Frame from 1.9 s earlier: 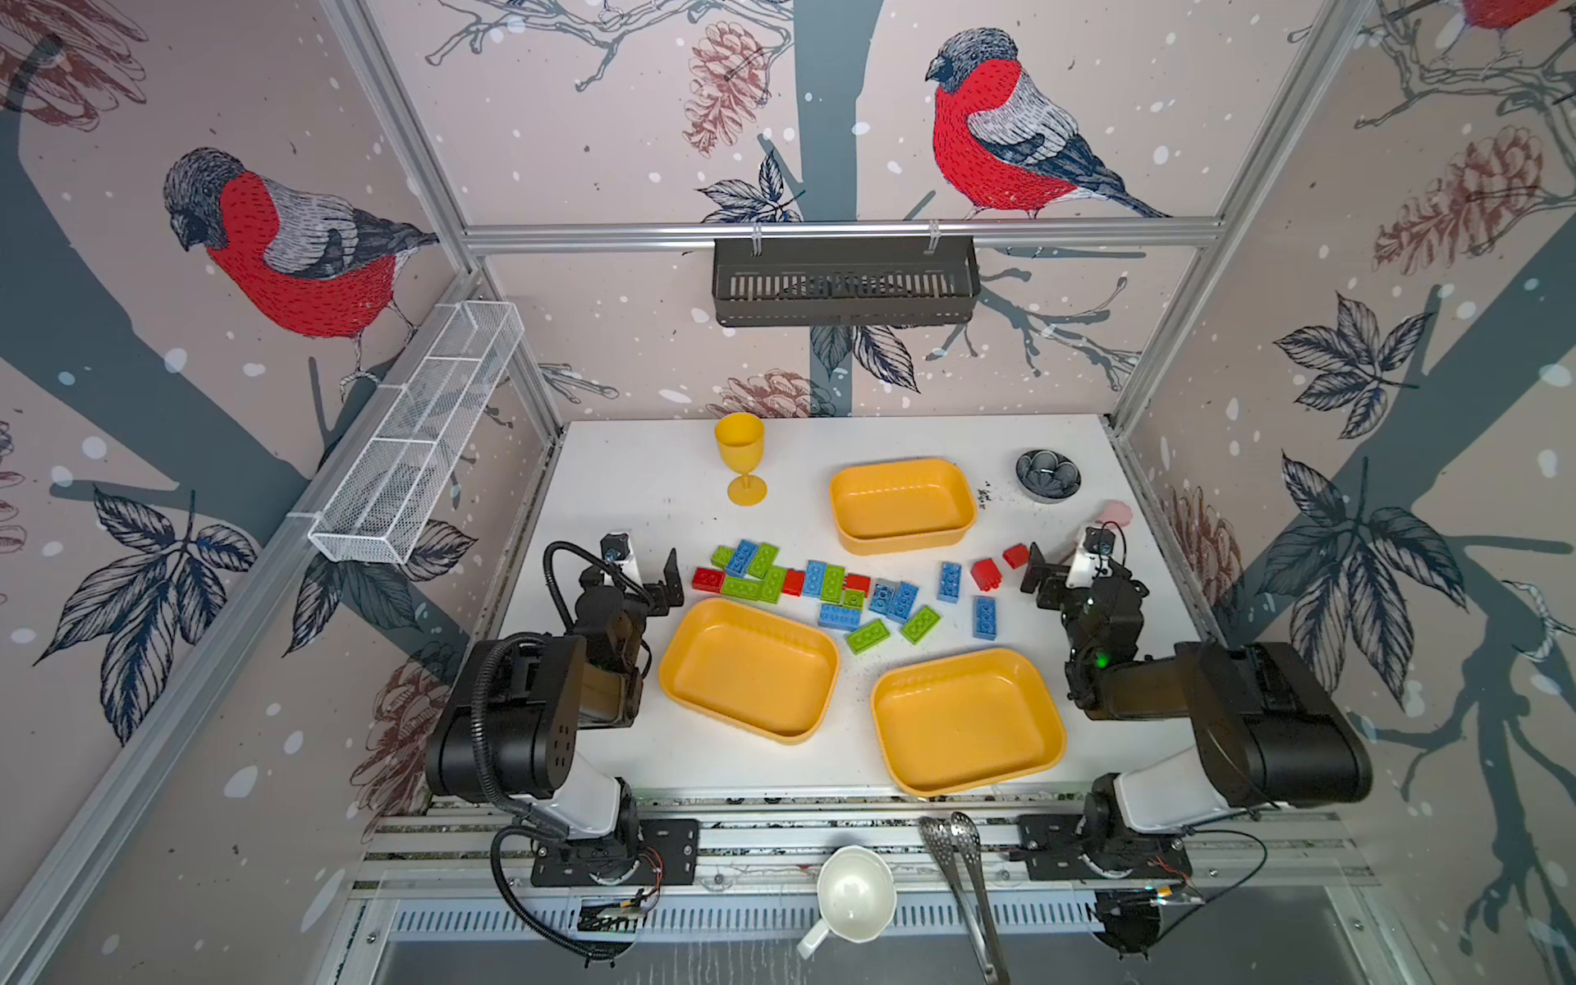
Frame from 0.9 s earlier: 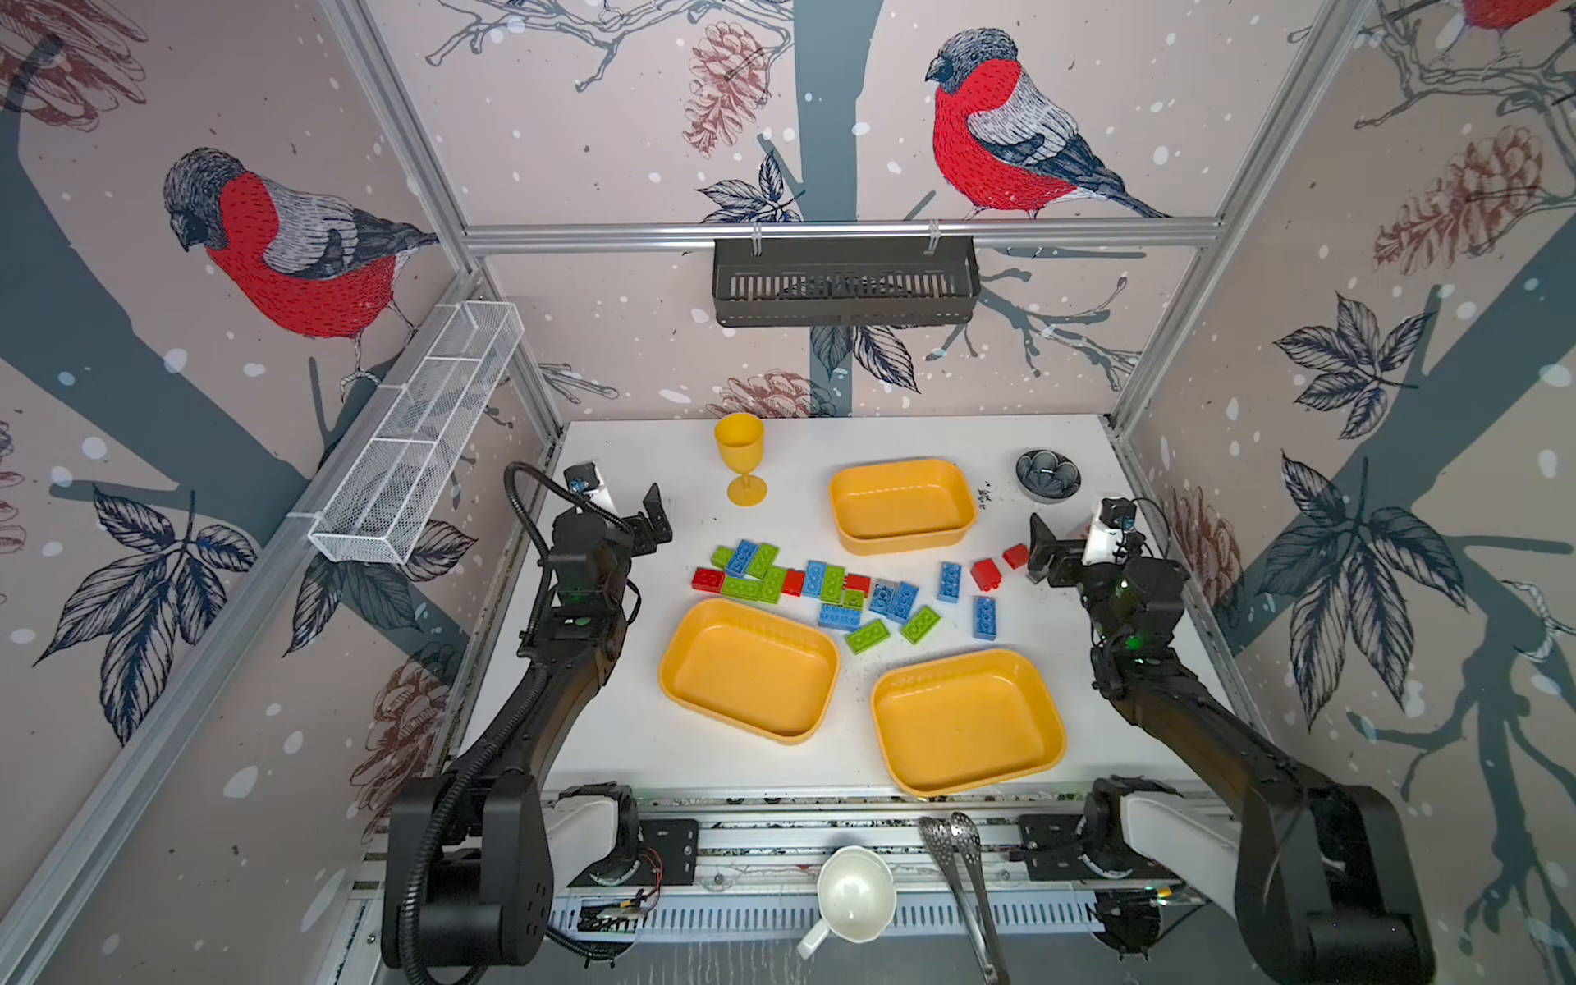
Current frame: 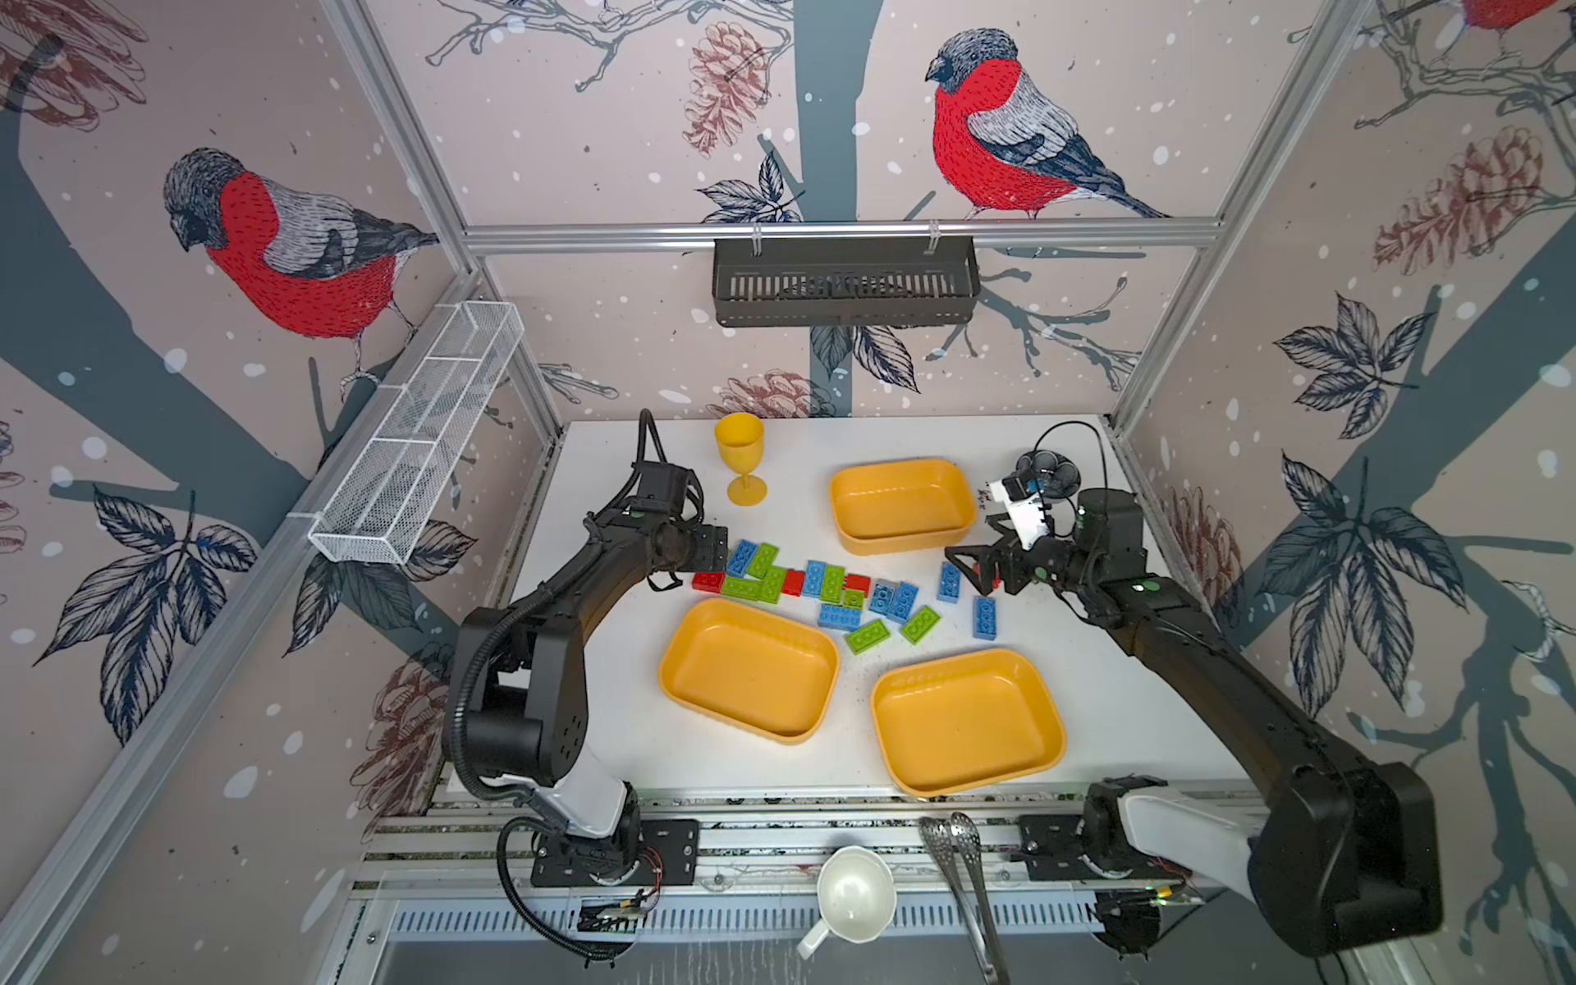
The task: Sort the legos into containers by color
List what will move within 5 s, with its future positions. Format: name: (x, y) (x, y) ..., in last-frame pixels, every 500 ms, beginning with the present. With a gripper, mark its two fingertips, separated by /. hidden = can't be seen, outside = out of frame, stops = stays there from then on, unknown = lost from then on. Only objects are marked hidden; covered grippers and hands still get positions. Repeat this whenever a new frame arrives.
red lego brick: (707, 579) (707, 579) (707, 579) (708, 581) (703, 573) (705, 591) (720, 657) (721, 677) stops
robot's left gripper: (679, 553)/(726, 553) (685, 570)/(729, 557) (685, 583)/(713, 559) (692, 590)/(713, 571) (692, 568)/(706, 555) (690, 570)/(709, 561) (696, 647)/(735, 632) (686, 574)/(724, 553) (701, 557)/(732, 534) (707, 560)/(730, 542) (713, 564)/(727, 552)
robot's right gripper: (947, 551)/(987, 521) (926, 561)/(961, 530) (923, 567)/(958, 536) (922, 568)/(957, 538) (922, 572)/(955, 541) (920, 570)/(952, 538) (914, 578)/(944, 544) (916, 572)/(947, 537) stops

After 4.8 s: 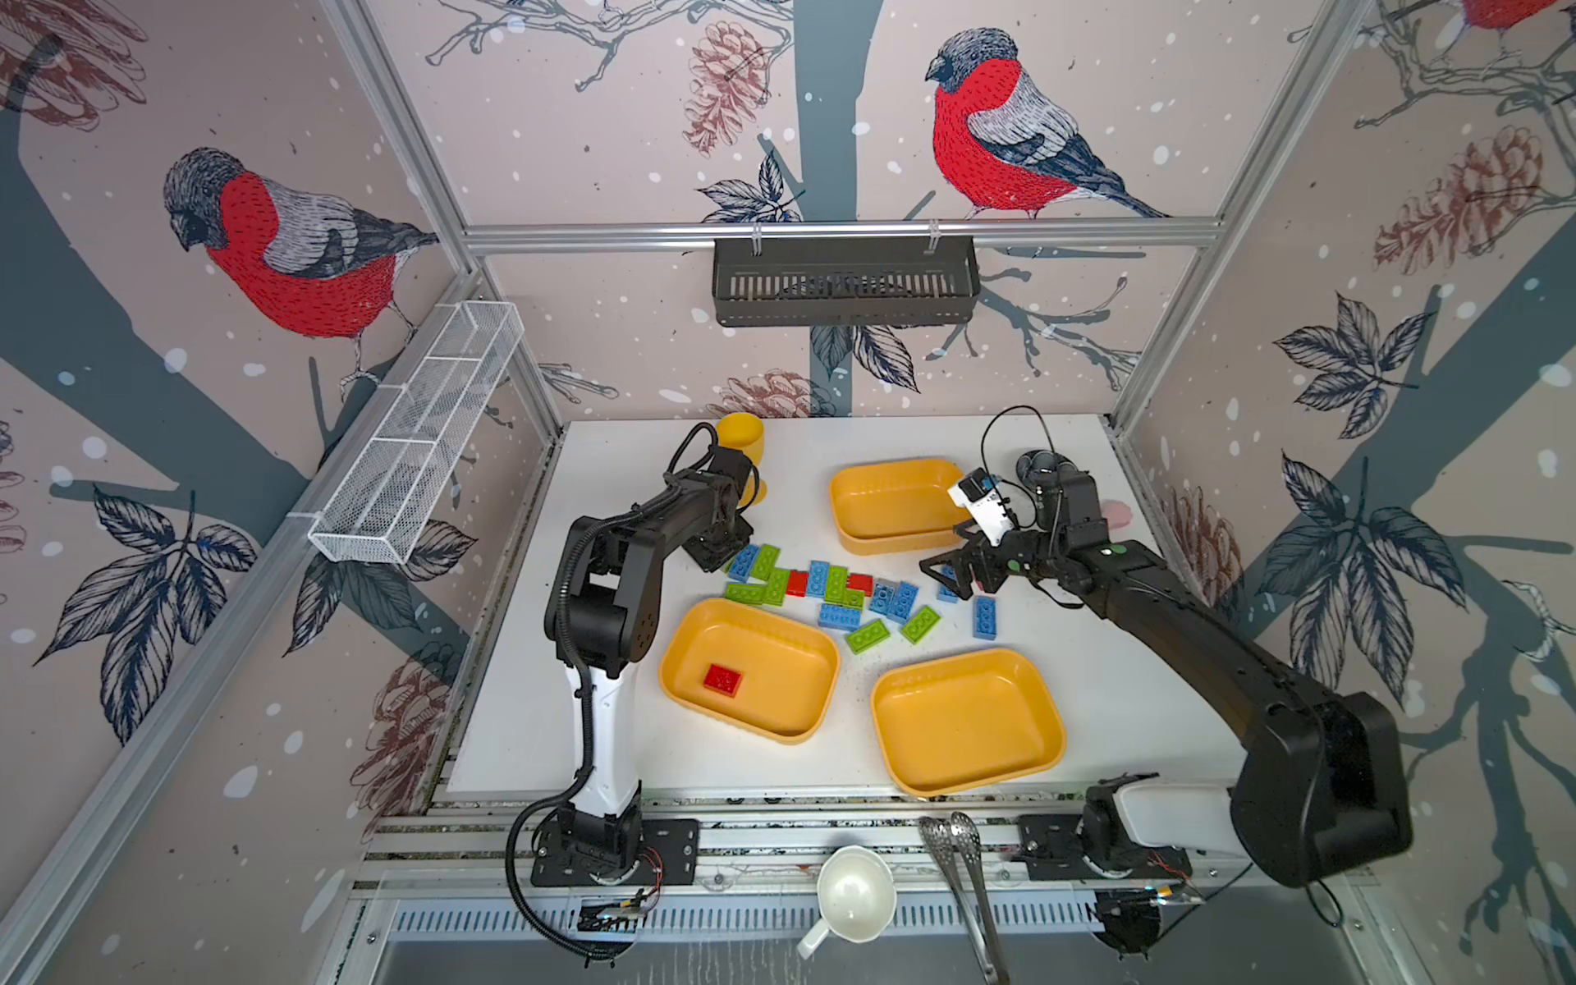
robot's left gripper: (713, 564)/(729, 551) (715, 539)/(730, 528) (815, 483)/(833, 478) (849, 490)/(881, 487) (782, 506)/(824, 506) (731, 549)/(766, 550) (722, 560)/(754, 561) (714, 554)/(746, 555) (725, 556)/(758, 558) (719, 563)/(744, 565) (725, 564)/(743, 565)

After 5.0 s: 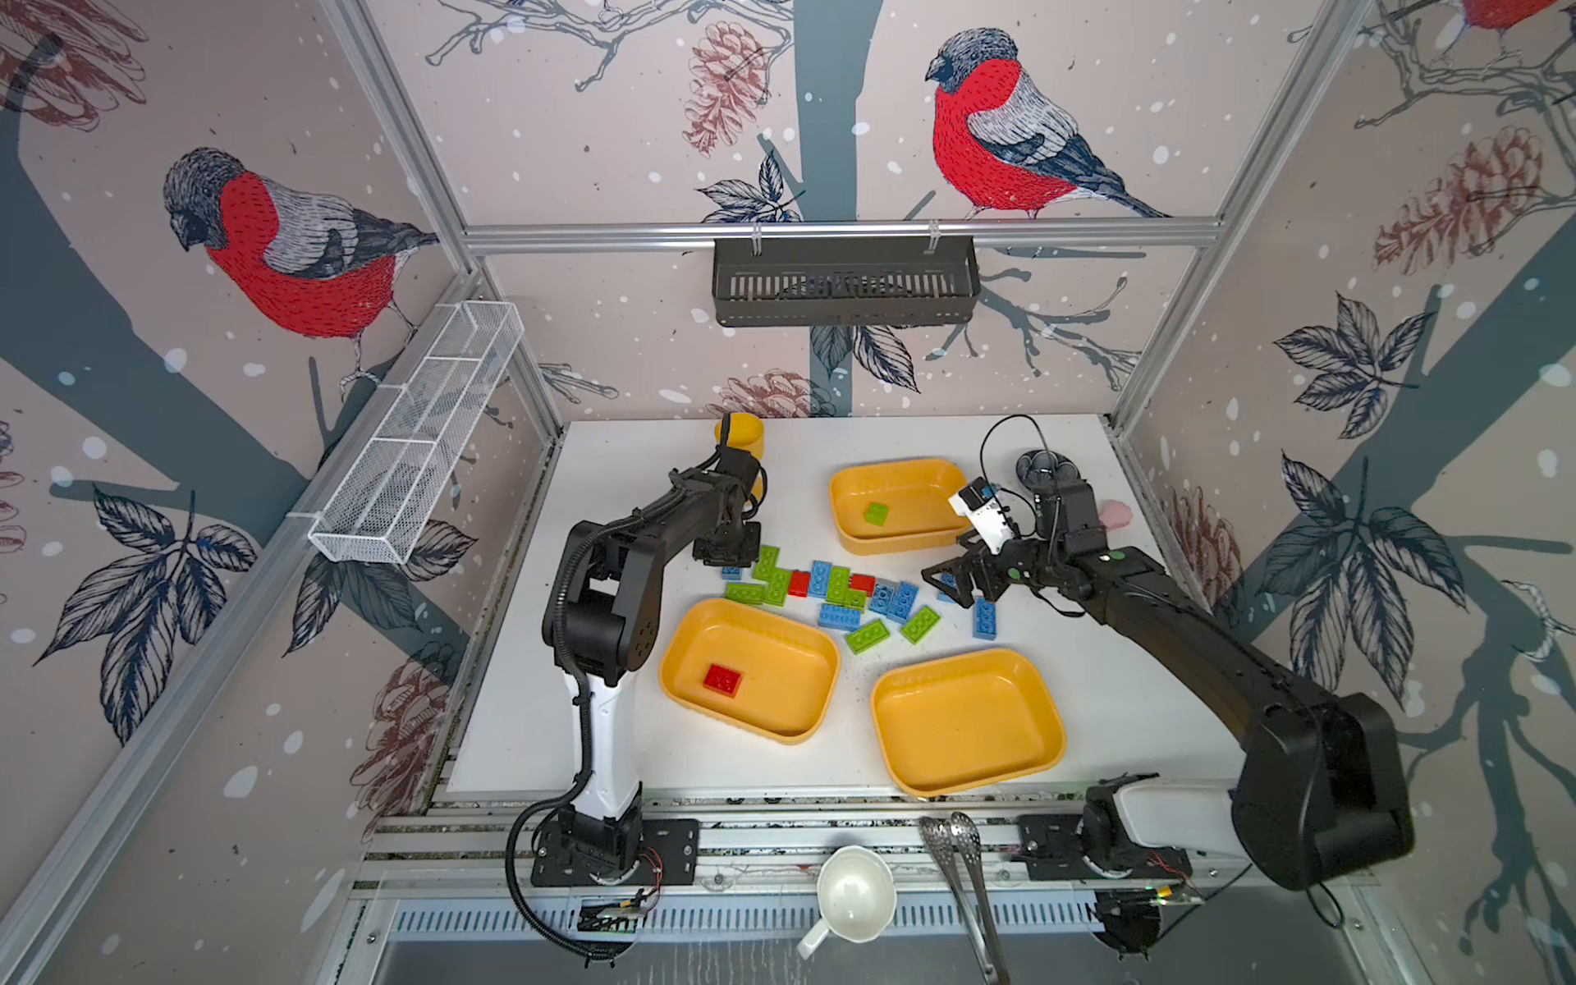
blue lego brick: (734, 564) hidden hidden hidden (916, 702) stops
green lego brick: (766, 561) hidden hidden hidden hidden (766, 561) hidden hidden hidden (783, 515) hidden
robot's left gripper: (726, 562)/(743, 562) (796, 551)/(815, 552) (880, 652)/(899, 658) (894, 668)/(933, 681) (805, 587)/(854, 595) (740, 555)/(786, 559) (748, 551)/(786, 554) (742, 557)/(772, 560) (749, 562)/(766, 564) (787, 502)/(804, 502) (848, 482)/(864, 482)
robot's right gripper: (924, 575)/(957, 542) (936, 564)/(968, 536) (950, 565)/(988, 543) (958, 573)/(999, 552) (960, 574)/(1002, 554) (937, 570)/(977, 551) (922, 568)/(962, 551) (923, 569)/(963, 554) (922, 569)/(962, 554) (931, 554)/(970, 539) (937, 539)/(977, 526)

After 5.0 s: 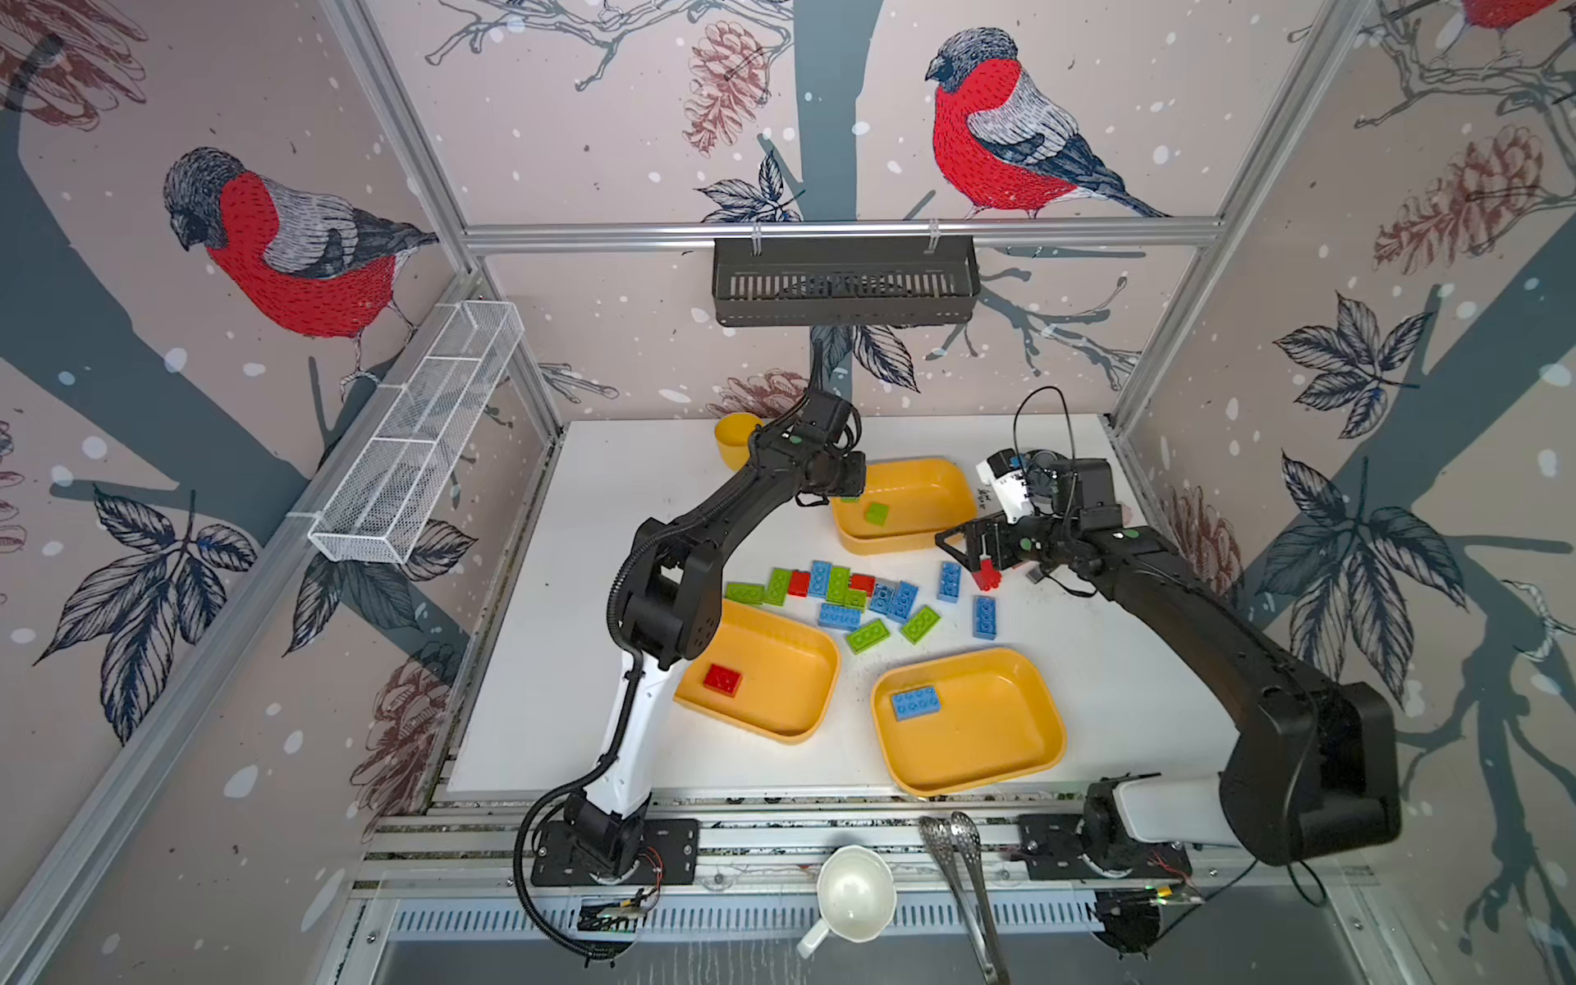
green lego brick: (744, 591) (744, 591) (744, 591) (744, 591) (745, 591) (748, 591) (743, 578) (741, 574) (743, 575) (774, 547) (823, 499)
robot's left gripper: (848, 482)/(864, 482) (814, 489)/(855, 491) (740, 548)/(781, 548) (736, 558)/(776, 553) (732, 591)/(772, 584) (733, 596)/(764, 588) (732, 574)/(763, 566) (722, 569)/(756, 557) (727, 582)/(755, 562) (736, 581)/(750, 570) (808, 489)/(825, 482)
robot's right gripper: (937, 539)/(977, 526) (936, 540)/(976, 526) (917, 555)/(955, 539) (901, 554)/(937, 536) (895, 567)/(928, 542) (895, 572)/(928, 547) (897, 577)/(930, 551) (897, 577)/(930, 551) (900, 575)/(933, 550) (904, 573)/(938, 548) (914, 552)/(948, 533)

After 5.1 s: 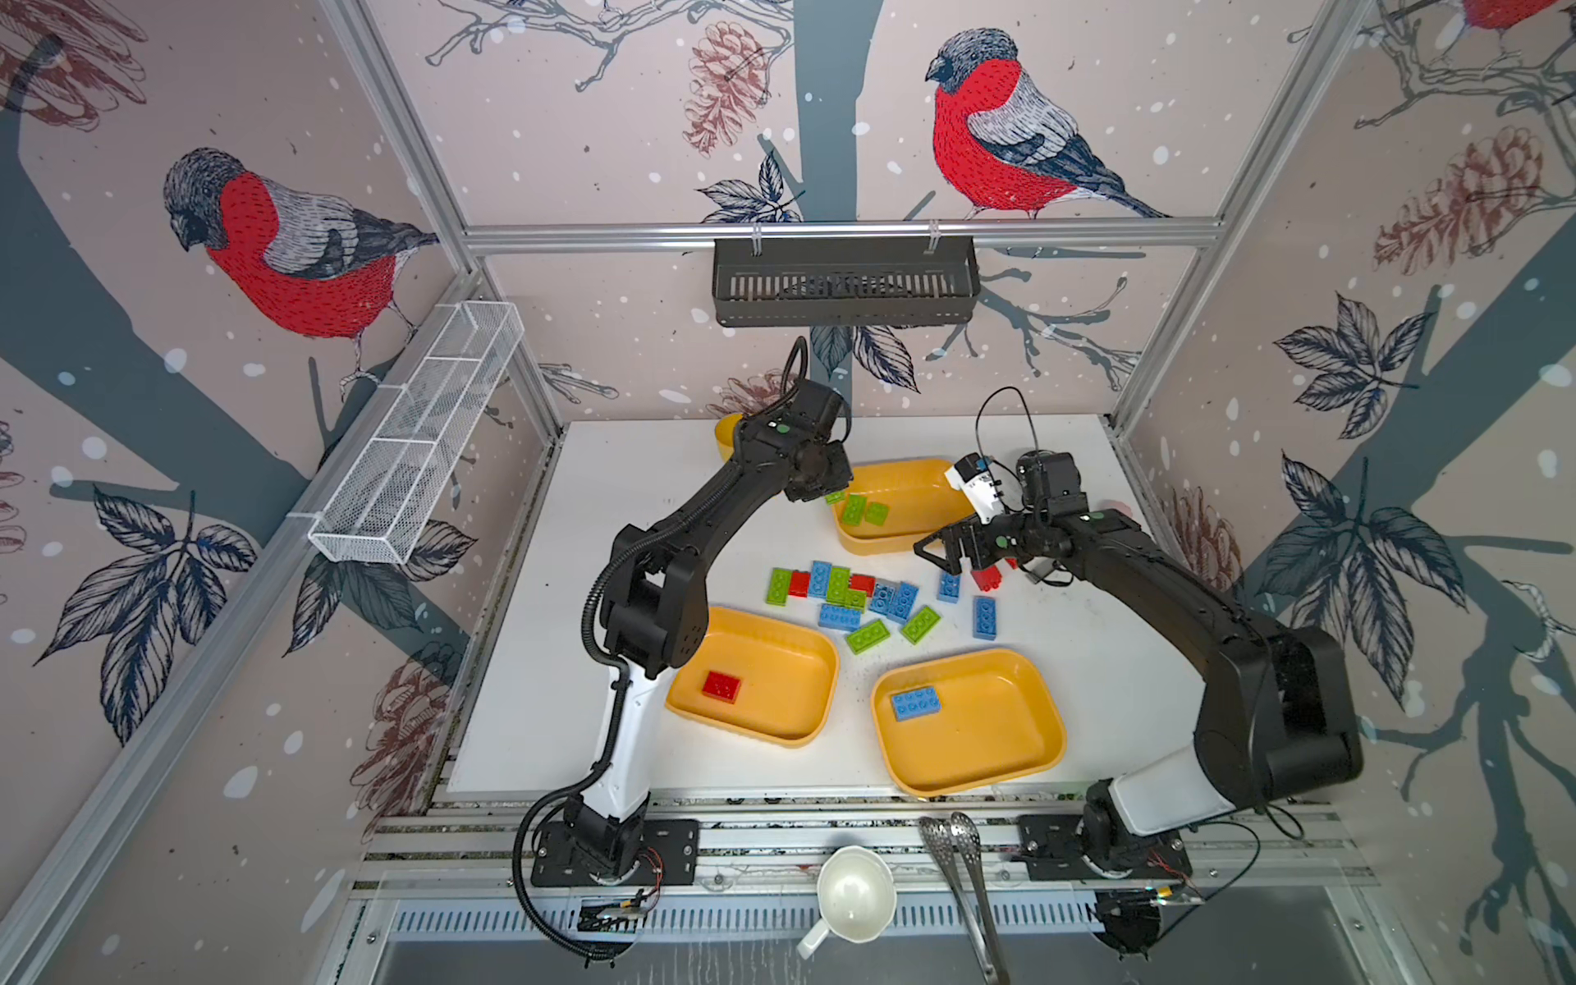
green lego brick: (830, 492) (862, 517) stops
green lego brick: (778, 586) (778, 586) (778, 586) (778, 586) hidden hidden hidden hidden hidden (867, 505) (867, 506)
robot's left gripper: (824, 486)/(841, 480) (866, 503)/(883, 503) (862, 486)/(898, 489) (789, 540)/(829, 547) (756, 588)/(793, 596) (757, 586)/(789, 593) (749, 573)/(779, 579) (758, 577)/(775, 580) (809, 501)/(826, 502) (871, 489)/(888, 489) (873, 471)/(912, 470)
robot's right gripper: (916, 549)/(951, 531) (932, 537)/(973, 520) (939, 538)/(983, 520) (929, 542)/(969, 520) (917, 550)/(955, 526) (919, 545)/(960, 521) (925, 540)/(965, 517) (915, 543)/(950, 519) (914, 531)/(949, 509) (917, 508)/(954, 489) (923, 504)/(961, 487)

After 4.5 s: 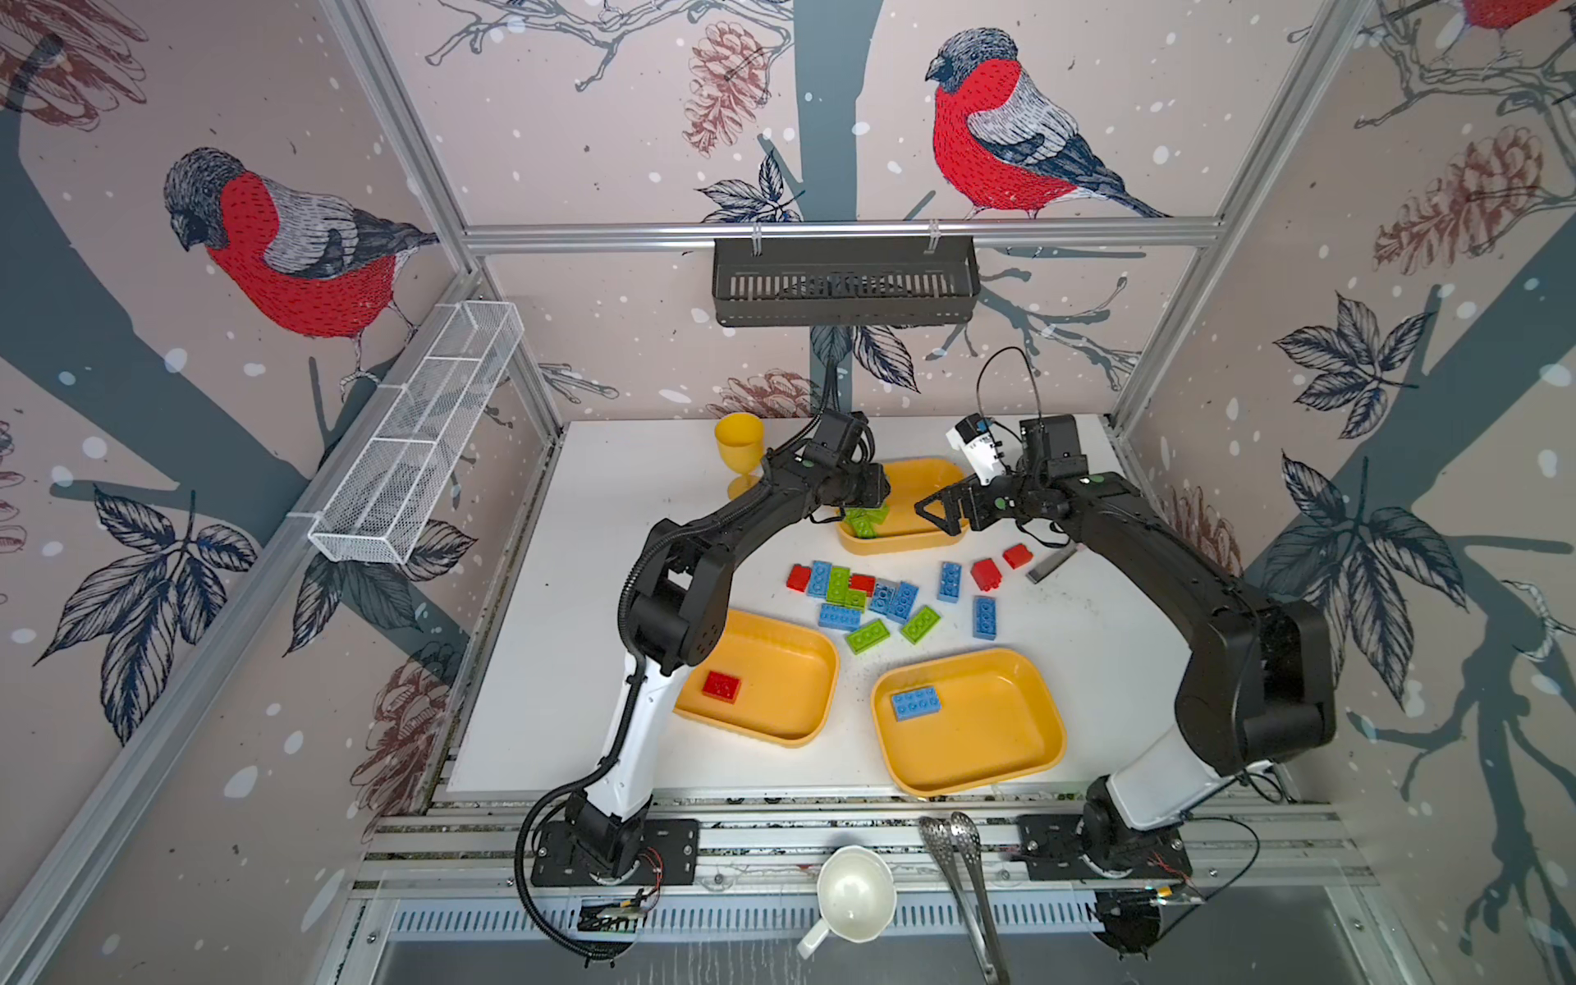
robot's left gripper: (871, 489)/(888, 489) (873, 471)/(912, 470) (789, 538)/(830, 542) (768, 564)/(804, 571) (777, 575)/(810, 582) (773, 572)/(801, 579) (769, 564)/(798, 569) (756, 559)/(783, 564) (771, 556)/(800, 561) (775, 556)/(804, 560) (777, 568)/(804, 573)
robot's right gripper: (917, 508)/(954, 489) (923, 504)/(961, 487) (916, 521)/(952, 501) (902, 539)/(936, 517) stops

